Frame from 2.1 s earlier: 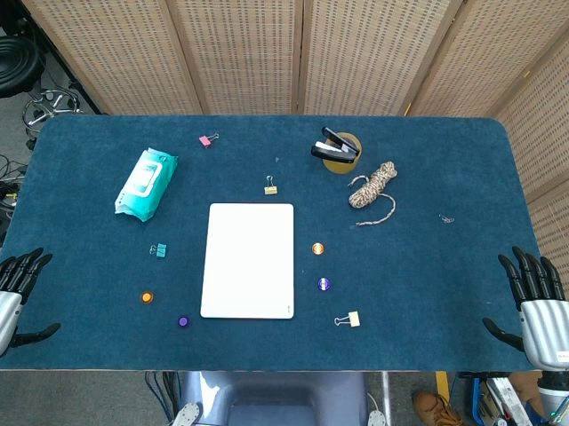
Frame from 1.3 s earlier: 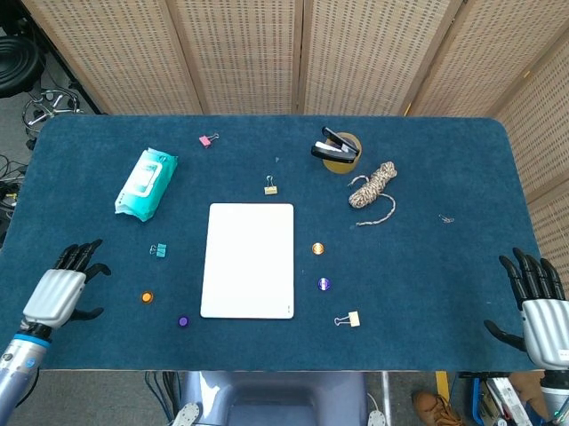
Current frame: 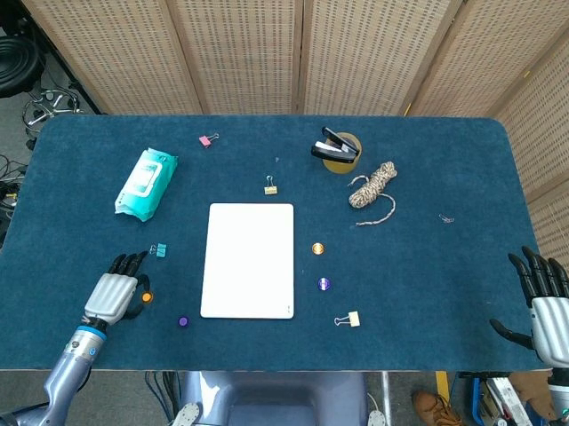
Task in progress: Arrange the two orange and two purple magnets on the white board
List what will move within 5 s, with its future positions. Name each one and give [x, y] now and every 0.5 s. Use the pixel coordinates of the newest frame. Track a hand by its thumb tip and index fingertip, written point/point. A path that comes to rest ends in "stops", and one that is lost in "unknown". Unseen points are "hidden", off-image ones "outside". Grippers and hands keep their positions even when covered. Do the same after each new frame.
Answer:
orange round magnet: [147, 297] [147, 297] [148, 297] [150, 294] [171, 278] [202, 255] [218, 247] [223, 246] stops
left robot hand: [144, 304]/[148, 290] [146, 304]/[149, 291] [147, 303]/[151, 291] [148, 301]/[152, 288] [169, 284]/[173, 271] [200, 261]/[205, 248] [215, 256]/[222, 237] [205, 276]/[215, 250] [175, 311]/[188, 288] [175, 326]/[186, 308] [178, 328]/[187, 313]

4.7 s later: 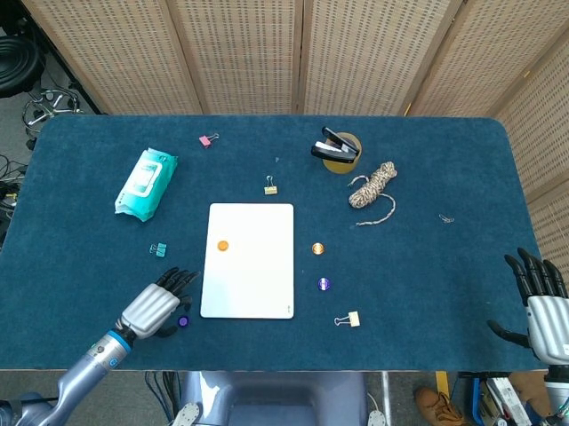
purple round magnet: [183, 321] [183, 321] [183, 322] [182, 321] [186, 312] [204, 294] [220, 280] stops
left robot hand: [177, 328]/[187, 311] [179, 328]/[188, 314] [179, 328]/[188, 316] [179, 327]/[187, 315] [184, 319]/[191, 306] [201, 301]/[208, 288] [215, 288]/[226, 263] [190, 287]/[207, 237] [125, 292]/[132, 229] [74, 302]/[64, 234] [62, 301]/[47, 231]
right robot hand: [488, 321]/[505, 256] [488, 321]/[505, 256] [489, 321]/[506, 256] [489, 321]/[507, 256] [489, 321]/[506, 256] [490, 321]/[508, 256] [492, 321]/[510, 256] [484, 321]/[498, 256] [455, 313]/[457, 252] [403, 290]/[393, 244] [350, 270]/[338, 235]

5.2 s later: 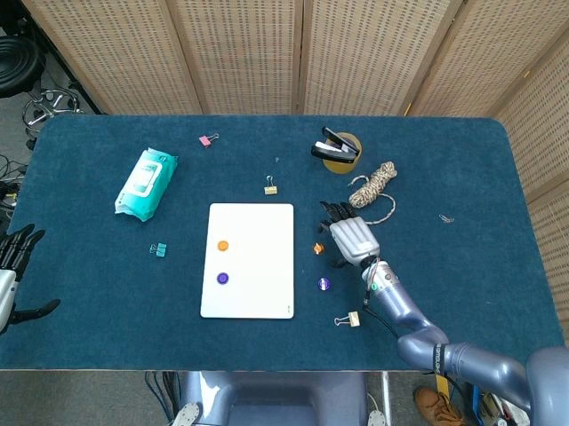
orange round magnet: [317, 248] [317, 248] [317, 248] [317, 248] [317, 248] [317, 249] [308, 250] [287, 248] [274, 245] stops
right robot hand: [333, 264]/[320, 232] [324, 258]/[318, 241] [322, 256]/[318, 242] [321, 255]/[319, 242] [321, 255]/[319, 242] [320, 255]/[318, 243] [311, 256]/[309, 243] [289, 254]/[287, 241] [276, 252]/[274, 239] [273, 253]/[269, 236] [280, 257]/[271, 229]

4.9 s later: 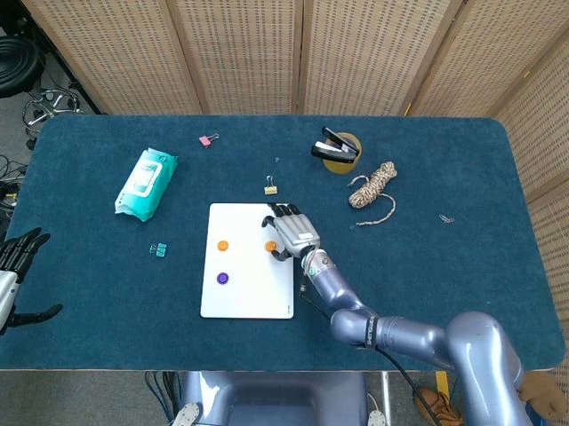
purple round magnet: hidden [324, 284] [324, 284] [324, 284] [324, 284] [324, 284] [323, 285] [320, 286] [298, 282] [273, 281] [268, 279]
left robot hand: [62, 306]/[50, 234] [66, 310]/[55, 238] [68, 311]/[58, 240] [68, 311]/[59, 240] [70, 312]/[61, 241] [71, 312]/[63, 241] [71, 312]/[63, 241] [71, 312]/[63, 241] [72, 313]/[65, 242] [70, 314]/[62, 242] [68, 314]/[59, 242]
right robot hand: [272, 252]/[263, 225] [313, 275]/[300, 242] [327, 288]/[320, 262] [327, 289]/[322, 271] [327, 289]/[324, 276] [326, 290]/[323, 278] [326, 292]/[323, 279] [323, 292]/[320, 279] [300, 288]/[298, 275] [275, 288]/[271, 274] [270, 286]/[267, 271]

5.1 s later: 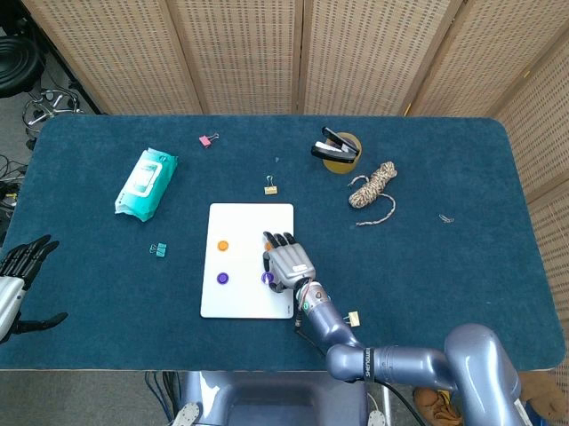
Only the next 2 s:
right robot hand: [270, 285]/[267, 271] [270, 285]/[267, 271] [269, 283]/[262, 268] [289, 284]/[276, 251] [319, 284]/[300, 227]

